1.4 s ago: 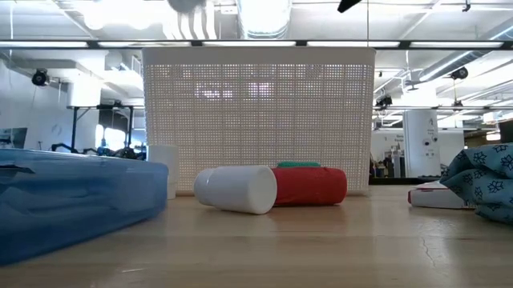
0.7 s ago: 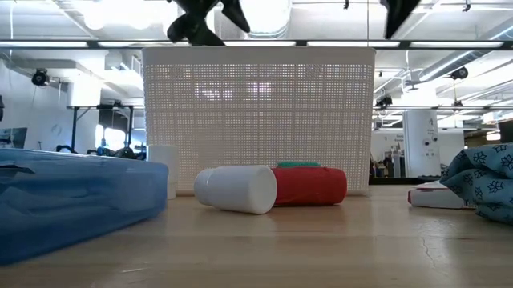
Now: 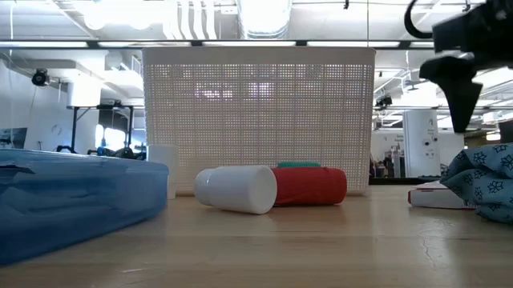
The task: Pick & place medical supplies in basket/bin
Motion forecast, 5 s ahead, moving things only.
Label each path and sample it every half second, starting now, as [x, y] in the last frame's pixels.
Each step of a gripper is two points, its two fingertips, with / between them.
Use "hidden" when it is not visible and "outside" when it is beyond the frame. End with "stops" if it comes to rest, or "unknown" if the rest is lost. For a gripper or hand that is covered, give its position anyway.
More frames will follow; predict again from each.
red and white flat box: [450, 196] [441, 196] [432, 195] [416, 146] [395, 64] [383, 14] hidden hidden hidden hidden hidden
robot's left gripper: outside outside outside outside outside outside outside [79, 70]/[111, 50] [84, 152]/[125, 138] [112, 173]/[140, 172] [118, 184]/[134, 184]
robot's right gripper: outside/[461, 134] outside/[437, 166] [491, 202]/[442, 181] [456, 201]/[450, 197] [436, 102]/[436, 102] outside [297, 35]/[299, 37] [283, 17]/[297, 27] [307, 18]/[324, 24] [309, 21]/[325, 26] [310, 22]/[325, 26]

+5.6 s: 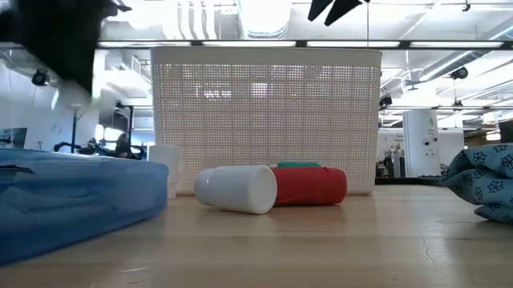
small white container: [77, 96] hidden [230, 38] hidden hidden hidden hidden hidden hidden hidden hidden
white pill bottle: [163, 172] [163, 172] [163, 172] [163, 172] [163, 172] [163, 172] [160, 172] [156, 172] [152, 172] [149, 172] hidden
robot's left gripper: [85, 102]/[86, 102] outside [214, 26]/[229, 23] outside [112, 61]/[133, 39] [129, 137]/[160, 128] [149, 149]/[183, 144] [118, 153]/[128, 154] [102, 84]/[108, 81] [111, 114]/[129, 114] [126, 132]/[151, 135]
robot's right gripper: [310, 22]/[325, 26] [309, 21]/[323, 25] [315, 25]/[328, 27] [317, 26]/[330, 28] [318, 27]/[330, 28] [318, 27]/[330, 28] [318, 27]/[330, 28] [319, 27]/[330, 28] [319, 28]/[330, 27] [326, 32]/[335, 29] [328, 32]/[337, 28]

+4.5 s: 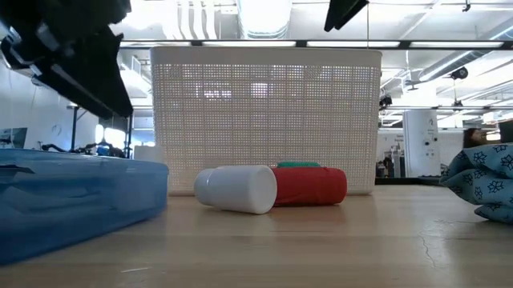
robot's left gripper: [111, 114]/[129, 114] [126, 132]/[151, 135] [136, 159]/[163, 160] [139, 164]/[153, 165] [111, 48]/[125, 44] outside [251, 35]/[260, 30] [208, 90]/[220, 85] [133, 33]/[127, 5] [132, 127]/[123, 127] [136, 127]/[129, 126]
robot's right gripper: [326, 32]/[335, 29] [328, 32]/[337, 28] [328, 34]/[337, 29] [326, 34]/[337, 30] [325, 33]/[336, 29] [323, 31]/[335, 27] [319, 29]/[332, 25] [329, 34]/[340, 29] [328, 34]/[338, 30] [322, 32]/[333, 28] [381, 4]/[377, 17]

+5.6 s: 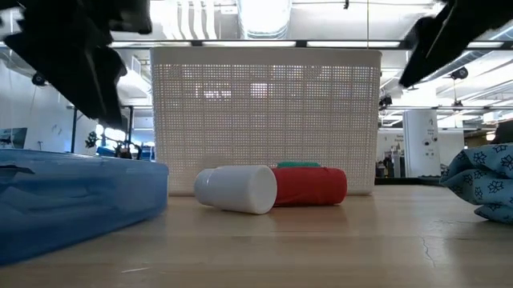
red bandage roll: [303, 186] [303, 186] [292, 187] [286, 187] [281, 155] [270, 73] [261, 8] hidden hidden hidden hidden
green bandage roll: [299, 180] [299, 180] [294, 180] [289, 180] stops
robot's left gripper: [120, 124]/[105, 118] [104, 116]/[82, 111] [99, 118]/[78, 114] [100, 118]/[79, 114] [99, 118]/[80, 115] [99, 118]/[80, 115] [103, 117]/[86, 113] [102, 118]/[87, 114] [125, 152]/[109, 153] [124, 171]/[110, 173] [121, 160]/[112, 162]
robot's right gripper: [430, 60]/[402, 84] [349, 154]/[326, 149] [311, 167]/[296, 164] [310, 218]/[297, 201] [305, 182]/[304, 181] [289, 83]/[290, 83] [280, 33]/[281, 34] [272, 7]/[280, 26] outside/[347, 3] [376, 38]/[376, 48] [344, 36]/[348, 49]

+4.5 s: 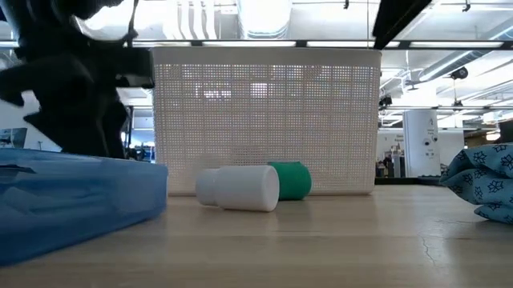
green bandage roll: [287, 180] [287, 180] [287, 180] [287, 180] [287, 180] [281, 181] [286, 180] [290, 146] [267, 21] [275, 62] hidden
robot's left gripper: [124, 171]/[110, 173] [121, 160]/[112, 162] outside [215, 51]/[229, 44] outside outside outside outside outside [128, 7]/outside [174, 63]/[145, 11]
robot's right gripper: [376, 38]/[376, 48] [344, 36]/[348, 49] [321, 34]/[329, 42] [366, 34]/[343, 39] [330, 112]/[300, 102] [280, 193]/[274, 171] [273, 185]/[272, 163] [293, 186]/[292, 179] outside [272, 26]/[282, 34] outside/[300, 15]

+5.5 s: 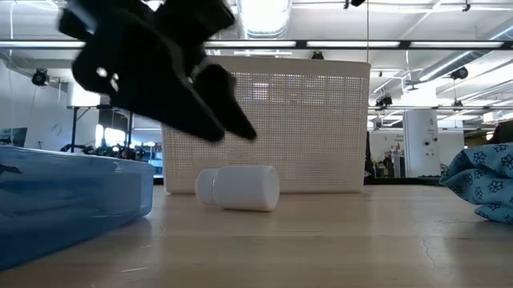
blue plastic package: [67, 201] [67, 201] [67, 201] [67, 201] [67, 201] [67, 201] [67, 201] [67, 201] [80, 203] [94, 206] [89, 183]
robot's left gripper: [247, 127]/[220, 129] [248, 195]/[223, 204] [224, 95]/[217, 88] [237, 22]/[248, 17] [184, 32]/[194, 9] [10, 28]/[36, 2] outside outside outside outside outside
robot's right gripper: outside/[352, 7] outside outside outside [343, 5]/[346, 15] [301, 18]/[306, 30] [318, 10]/[321, 36] [332, 20]/[360, 56] [232, 115]/[275, 160] [171, 188]/[213, 236] [154, 142]/[188, 189]

